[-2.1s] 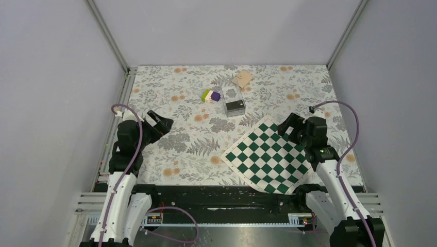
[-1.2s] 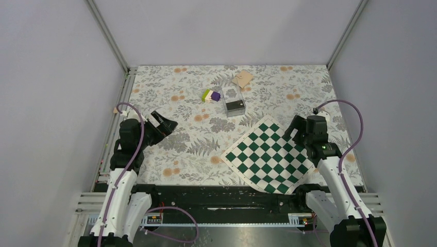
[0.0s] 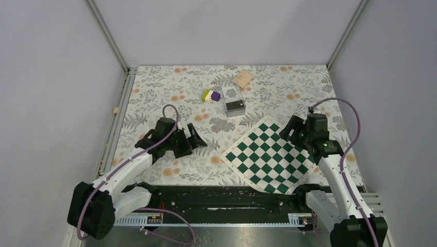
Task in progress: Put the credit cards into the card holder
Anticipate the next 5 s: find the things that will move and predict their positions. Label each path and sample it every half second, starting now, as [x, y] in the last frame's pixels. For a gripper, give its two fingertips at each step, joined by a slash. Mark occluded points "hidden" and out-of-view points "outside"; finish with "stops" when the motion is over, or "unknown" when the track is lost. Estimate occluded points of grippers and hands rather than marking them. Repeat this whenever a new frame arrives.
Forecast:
clear plastic box with dark cards: [234, 100] [234, 100] [234, 100] [234, 100] [234, 100] [232, 102] [227, 108] [222, 114] [219, 118] stops
robot's left gripper: [192, 152]/[206, 145] [207, 135]/[222, 128] [213, 101]/[229, 94] [219, 104]/[227, 101] [220, 104]/[226, 102] [226, 111]/[228, 110] [218, 116]/[219, 116] [206, 129]/[211, 129] [207, 129]/[217, 128] [207, 127]/[219, 125] [218, 115]/[229, 111]
robot's right gripper: [280, 133]/[293, 140] [266, 135]/[279, 140] [264, 132]/[278, 137] [262, 120]/[276, 124] [262, 114]/[276, 118] [259, 109]/[274, 113] [253, 92]/[266, 96] [242, 81]/[252, 88] [247, 80]/[253, 88] stops

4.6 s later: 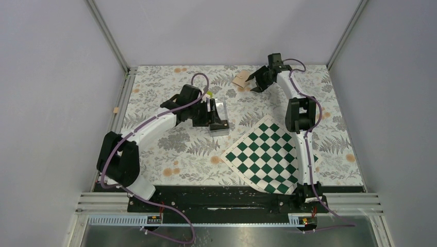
robot's left gripper: [209, 125]/[221, 123] [218, 114]/[230, 111] [218, 117]/[230, 114] [227, 105]/[237, 101] [244, 90]/[253, 82] [239, 88]/[248, 77] [238, 81]/[243, 71] [240, 83]/[240, 80] stops
robot's right gripper: [246, 82]/[251, 90] [246, 79]/[251, 87] [245, 82]/[249, 89] [247, 86]/[251, 93] [265, 87]/[270, 94] [268, 100]/[274, 107] [270, 104]/[276, 111] stops

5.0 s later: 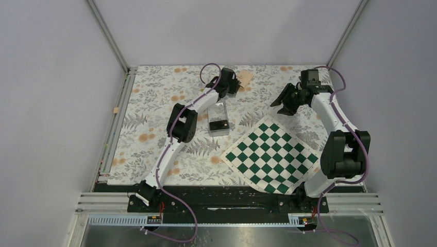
robot's right gripper: [272, 105]/[278, 111] [272, 106]/[278, 112] [272, 105]/[278, 111] [272, 104]/[279, 110] [273, 102]/[280, 108] [276, 100]/[282, 107] stops

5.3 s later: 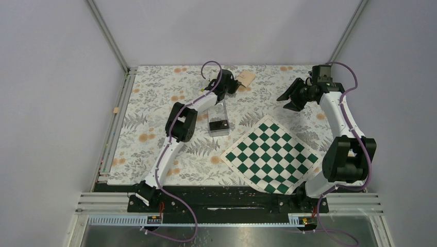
robot's left gripper: [239, 83]/[240, 83] [244, 85]/[245, 85] [243, 86]/[247, 78] [236, 88]/[239, 80] [239, 81]/[241, 75] [240, 84]/[242, 77] [241, 86]/[242, 79] [240, 89]/[241, 82] [242, 82]/[242, 77] [241, 87]/[242, 80] [240, 88]/[241, 82]

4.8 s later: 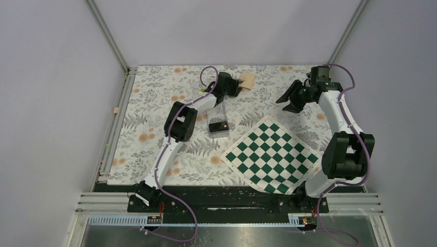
tan card holder: [247, 81] [247, 80] [247, 80] [248, 81] [248, 94] [256, 116] [256, 126] [255, 130] [256, 130] [256, 128] [249, 123]
robot's left gripper: [241, 87]/[241, 82] [241, 86]/[241, 81] [241, 85]/[241, 85] [243, 82]/[243, 82] [249, 88]/[249, 88] [256, 111]/[256, 111] [250, 141]/[253, 138] [244, 133]/[255, 125] [247, 137]/[256, 133] [253, 133]/[253, 133] [250, 123]/[250, 123]
robot's right gripper: [277, 102]/[283, 108] [277, 102]/[283, 109] [277, 102]/[283, 109] [277, 102]/[283, 109] [278, 104]/[284, 110] [277, 113]/[283, 119] [274, 130]/[281, 137] [270, 128]/[278, 135] [263, 127]/[271, 132] [260, 131]/[265, 135] [260, 119]/[269, 125]

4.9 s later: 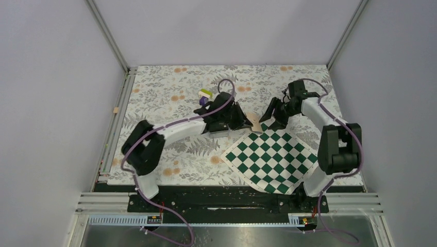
tan card holder: [253, 123] [217, 124] [180, 144] hidden [200, 149] [200, 149] [200, 149] [201, 149] [201, 149] [208, 145] [218, 139]
robot's left gripper: [252, 125]/[252, 125] [215, 129]/[215, 129] [180, 146]/[180, 146] [180, 143]/[181, 143] [189, 148]/[210, 153] [180, 161]/[197, 156] [187, 157]/[199, 150] [193, 154]/[202, 148] [197, 159]/[200, 156] [190, 150]/[202, 146] [202, 148]/[210, 142]
robot's right gripper: [260, 122]/[268, 128] [265, 125]/[271, 129] [268, 127]/[284, 134] [274, 122]/[289, 130] [272, 116]/[285, 124] [249, 130]/[261, 137] [218, 146]/[227, 150] [204, 149]/[211, 152] [206, 149]/[206, 149] [213, 143]/[213, 143] [226, 138]/[226, 138]

